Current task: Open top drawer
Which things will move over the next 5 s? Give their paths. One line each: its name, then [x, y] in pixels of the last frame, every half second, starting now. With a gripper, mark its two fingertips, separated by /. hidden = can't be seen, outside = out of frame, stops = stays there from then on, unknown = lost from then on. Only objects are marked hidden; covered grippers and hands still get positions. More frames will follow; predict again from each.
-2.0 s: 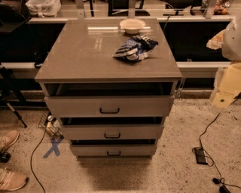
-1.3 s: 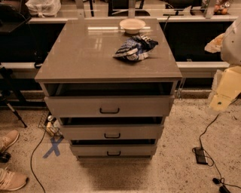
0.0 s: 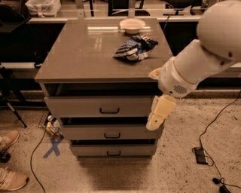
grey top drawer with black handle: [110, 99] [110, 99] [110, 99] [110, 99] [110, 99] [110, 99] [110, 99] [110, 99] [110, 100] [109, 104] [109, 108]
robot gripper with yellow fingers: [149, 75]/[150, 128] [147, 77]/[150, 126] [149, 80]/[151, 127] [152, 84]/[154, 129] [156, 88]/[157, 132] [153, 89]/[154, 131] [149, 88]/[150, 126] [148, 93]/[149, 120] [148, 99]/[147, 115] [148, 105]/[148, 114] [148, 109]/[148, 120]

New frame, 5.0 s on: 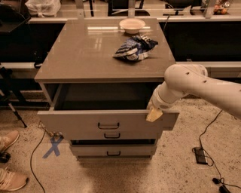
grey top drawer with black handle: [109, 108] [109, 108] [109, 108] [109, 110] [108, 112] [108, 112] [108, 112] [108, 113] [108, 117] [108, 122] [108, 124]
robot gripper with yellow fingers: [148, 109]/[148, 120] [148, 109]/[148, 120] [148, 109]/[148, 121] [149, 113]/[150, 125] [149, 115]/[150, 128] [151, 111]/[151, 133] [153, 102]/[152, 143] [149, 113]/[150, 144] [149, 122]/[151, 146] [150, 132]/[152, 148] [151, 136]/[152, 150]

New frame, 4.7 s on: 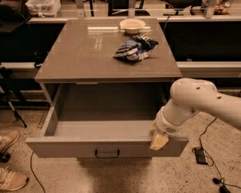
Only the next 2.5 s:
robot gripper with yellow fingers: [150, 135]/[152, 149] [151, 137]/[153, 151] [152, 139]/[153, 153] [154, 139]/[155, 156] [163, 126]/[164, 160] [172, 113]/[173, 162]

